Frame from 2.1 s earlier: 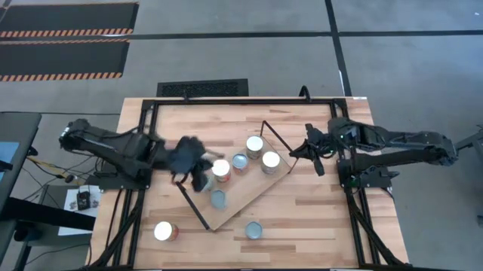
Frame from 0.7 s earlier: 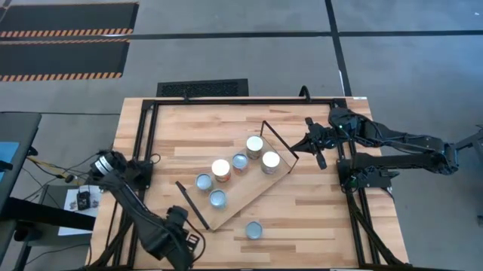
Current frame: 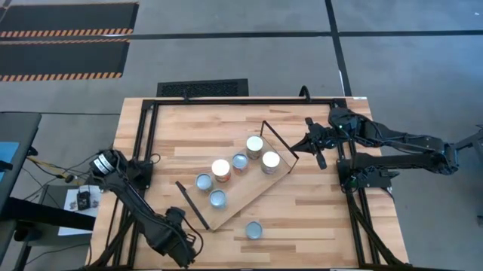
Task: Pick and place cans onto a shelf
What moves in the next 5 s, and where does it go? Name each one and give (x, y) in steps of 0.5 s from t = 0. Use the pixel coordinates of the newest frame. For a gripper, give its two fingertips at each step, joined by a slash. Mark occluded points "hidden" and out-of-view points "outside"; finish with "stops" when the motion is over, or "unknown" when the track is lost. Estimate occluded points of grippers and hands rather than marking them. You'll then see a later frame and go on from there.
tall can with red and yellow label: hidden hidden hidden (222, 237) (249, 192) hidden hidden hidden hidden hidden (234, 186)
robot's left gripper: (167, 234)/(174, 238) (171, 235)/(171, 235) (180, 245)/(180, 245) (211, 250)/(211, 250) (246, 186)/(246, 186) (239, 184)/(239, 184) (237, 181)/(237, 181) (237, 186)/(237, 186) (237, 186)/(237, 187) (236, 184)/(237, 187) (248, 187)/(248, 187)
robot's right gripper: (291, 150)/(290, 149) (290, 150)/(290, 149) (290, 148)/(290, 148) (290, 148)/(290, 148) (296, 140)/(296, 140) (302, 138)/(302, 137) (302, 138)/(302, 137) (302, 138)/(302, 137) (302, 138)/(302, 138) (302, 138)/(302, 138) (302, 142)/(302, 142)

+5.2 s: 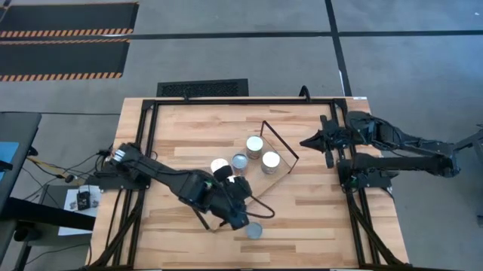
robot's left gripper: (247, 193)/(247, 193) (230, 184)/(230, 184) (202, 164)/(202, 164) (195, 160)/(195, 160) (195, 161)/(195, 161) (194, 161)/(194, 161) (194, 158)/(194, 158) (194, 155)/(194, 155) stops
robot's right gripper: (300, 145)/(300, 144) (295, 161)/(295, 161) (285, 203)/(285, 202) (269, 232)/(265, 223) (264, 241)/(259, 234) (261, 236)/(260, 234) (265, 217)/(265, 217) (253, 189)/(253, 188) (250, 179)/(250, 179) stops

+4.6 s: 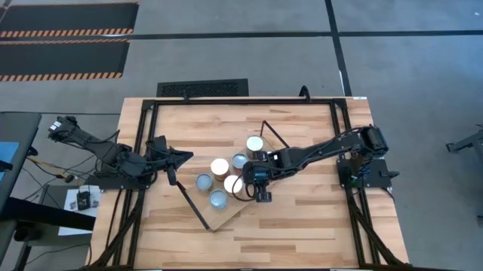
robot's left gripper: (193, 154)/(193, 154) (193, 154)/(193, 154) (193, 154)/(193, 154) (193, 154)/(193, 154) (194, 155)/(194, 155) (196, 156)/(196, 156) (201, 141)/(201, 141) (200, 118)/(200, 118) (198, 113)/(198, 113) (195, 122)/(195, 122) (183, 133)/(183, 133)
robot's right gripper: (251, 181)/(251, 181) (251, 184)/(251, 184) (252, 186)/(251, 186) (251, 183)/(251, 182) (249, 184)/(248, 181) (250, 183)/(249, 180) (256, 165)/(256, 165) (265, 121)/(265, 121) (285, 119)/(285, 119) (306, 120)/(306, 120) (313, 127)/(313, 126)

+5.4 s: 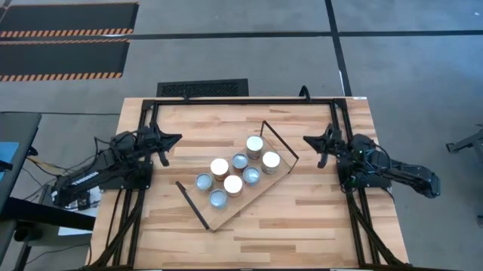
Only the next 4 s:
robot's left gripper: (182, 136)/(182, 136) (187, 140)/(187, 140) (188, 145)/(188, 145) stops
robot's right gripper: (303, 138)/(304, 138) (301, 146)/(302, 145) stops

